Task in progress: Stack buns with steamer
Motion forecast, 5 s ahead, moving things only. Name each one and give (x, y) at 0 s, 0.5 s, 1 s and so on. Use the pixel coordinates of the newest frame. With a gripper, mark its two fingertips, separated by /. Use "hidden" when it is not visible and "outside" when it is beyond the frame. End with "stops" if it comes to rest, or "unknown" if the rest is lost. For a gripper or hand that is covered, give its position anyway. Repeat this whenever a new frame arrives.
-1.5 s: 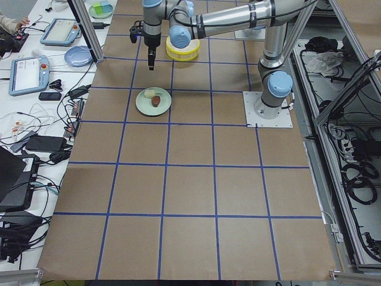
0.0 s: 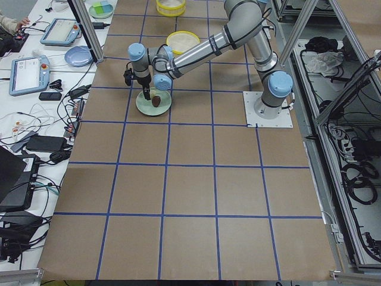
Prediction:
white bun: (150, 94) (150, 94) (151, 94) (151, 83) (153, 71) (162, 62) (172, 52) (182, 43) hidden hidden hidden
yellow steamer tier: (171, 7) (172, 7) (174, 6) (173, 3) (173, 1) (173, 5) (174, 9) (174, 13) (177, 18) (180, 23) (181, 28)
robot's left gripper: (149, 100)/(148, 88) (150, 101)/(149, 91) (150, 98)/(149, 93) (148, 92)/(148, 92) (152, 70)/(152, 69) (169, 40)/(168, 40) (179, 36)/(179, 35) (181, 40)/(179, 31) (171, 46)/(169, 34) (155, 70)/(155, 58) (152, 93)/(153, 81)
robot's right gripper: outside outside outside outside outside outside outside (180, 3)/(180, 2) (182, 8)/(182, 7) (183, 15)/(183, 14) (182, 21)/(182, 20)

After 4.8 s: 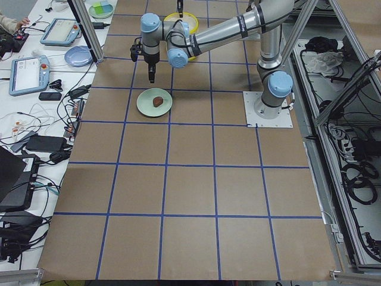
brown bun: (158, 102) (158, 102) (158, 102) (158, 102) (159, 95) (161, 87) (164, 75) (170, 57) (178, 42) (183, 33) (183, 37)
yellow steamer tier: (181, 25) (182, 31) (182, 33) (182, 36) stops
robot's left gripper: (153, 84)/(154, 71) (151, 99)/(152, 87) (156, 107)/(156, 94) (159, 106)/(159, 99) (157, 99)/(157, 97) (158, 91)/(158, 89) (164, 78)/(164, 76) (171, 52)/(171, 51) (182, 35)/(182, 34) (184, 35)/(183, 34) (183, 37)/(182, 30)
robot's right gripper: (183, 19)/(183, 18) (182, 23)/(182, 22) (183, 25)/(183, 25) (182, 27)/(181, 26) (182, 27)/(182, 27) (183, 28)/(182, 27) (183, 28)/(183, 27) (183, 28)/(182, 22) (177, 16)/(176, 8) (172, 1)/outside outside

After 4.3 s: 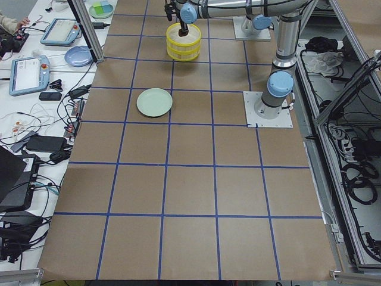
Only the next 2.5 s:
brown bun: (183, 32) (183, 35) (182, 39) stops
robot's left gripper: (184, 34)/(183, 33) (183, 36)/(182, 33) (181, 39)/(179, 28) (170, 48)/(171, 37) (170, 43)/(170, 31) (172, 44)/(171, 32)
robot's right gripper: (174, 7)/outside outside outside outside outside outside

